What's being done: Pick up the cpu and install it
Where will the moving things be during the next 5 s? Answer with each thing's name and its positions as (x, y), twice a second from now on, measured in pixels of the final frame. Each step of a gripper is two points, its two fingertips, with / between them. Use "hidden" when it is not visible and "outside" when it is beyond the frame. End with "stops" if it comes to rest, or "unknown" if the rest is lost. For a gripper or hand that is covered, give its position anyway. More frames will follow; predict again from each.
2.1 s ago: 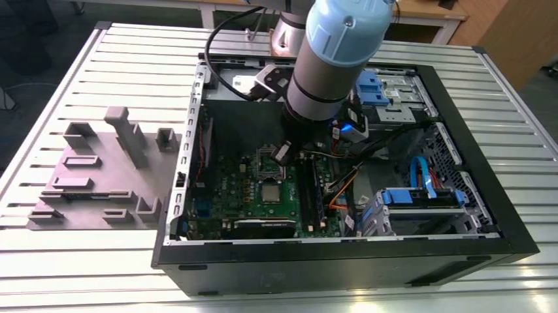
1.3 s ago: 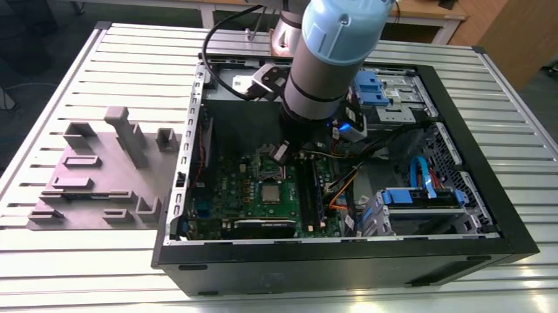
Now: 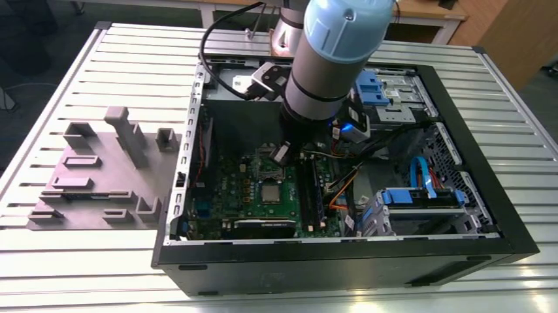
gripper: (290, 162)/(290, 162) (290, 163)/(290, 163) (291, 164)/(291, 164) (291, 165)/(291, 165) (291, 166)/(291, 166) (292, 168)/(292, 168) (292, 169)/(292, 169) (292, 170)/(292, 170) stops

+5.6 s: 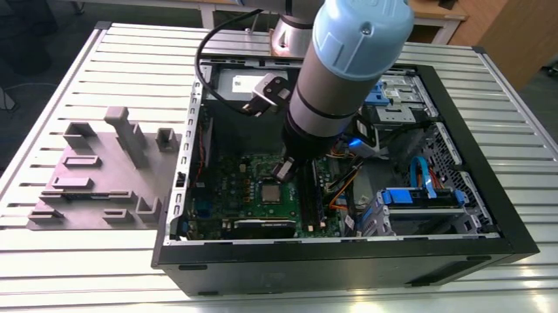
metal CPU socket retention frame: (271, 173) (271, 174) (271, 178) (271, 187) (271, 195) stops

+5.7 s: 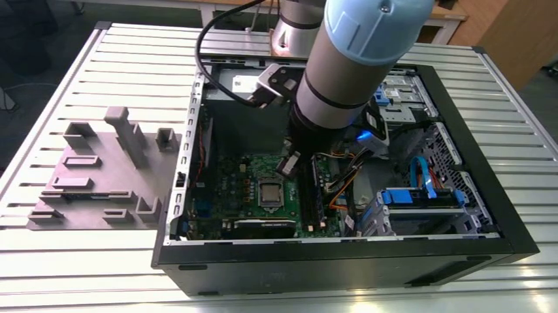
gripper: (297, 172)/(297, 172) (296, 173)/(296, 173) (295, 176)/(295, 176) (294, 176)/(294, 176) (294, 175)/(294, 175) (290, 177)/(290, 177) (287, 177)/(287, 178) (286, 178)/(286, 178) (286, 178)/(286, 178) (282, 179)/(282, 179) (280, 180)/(280, 180)

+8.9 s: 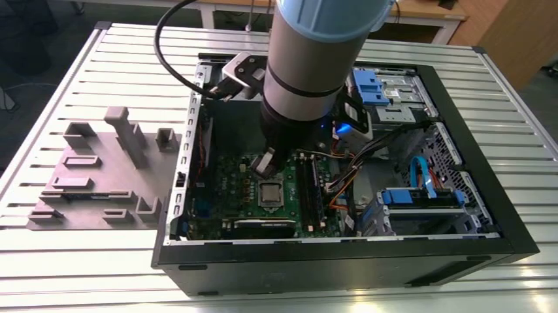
gripper: (280, 171)/(280, 171) (280, 166)/(280, 167) (279, 162)/(279, 162) (279, 158)/(279, 158) (279, 155)/(279, 155) (279, 153)/(279, 153) (279, 151)/(279, 151) (280, 150)/(280, 150) (282, 149)/(282, 149) (285, 148)/(285, 149) (287, 149)/(287, 149)

